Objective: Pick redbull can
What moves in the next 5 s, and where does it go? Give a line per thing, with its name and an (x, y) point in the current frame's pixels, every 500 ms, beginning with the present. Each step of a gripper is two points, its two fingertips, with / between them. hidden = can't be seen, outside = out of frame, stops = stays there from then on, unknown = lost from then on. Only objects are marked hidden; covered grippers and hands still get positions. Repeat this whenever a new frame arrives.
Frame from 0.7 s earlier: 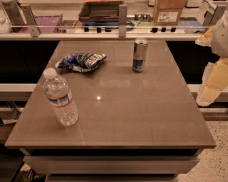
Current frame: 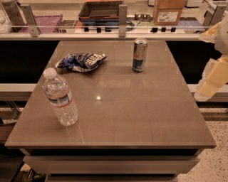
robot gripper: (197, 98)/(200, 38) (190, 90)/(207, 35) (179, 82)/(202, 33) (166, 75)/(191, 34) (154, 73)/(177, 37) (151, 69)/(174, 36) (148, 68)/(169, 37) (144, 68)/(163, 39) (141, 65)/(158, 38) (139, 63)/(154, 38) (135, 63)/(150, 41)

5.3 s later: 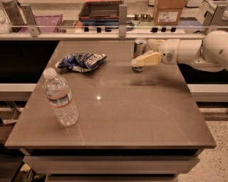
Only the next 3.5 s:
Red Bull can: (140, 55) (140, 55) (140, 55) (138, 56) (137, 57) (136, 54) (137, 48) (138, 37)
robot gripper: (133, 63)/(149, 42) (131, 63)/(146, 43) (130, 61)/(142, 45) (130, 56)/(135, 49) (129, 55)/(133, 50) (129, 53)/(133, 48) (130, 47)/(134, 42) (131, 36)/(135, 31)

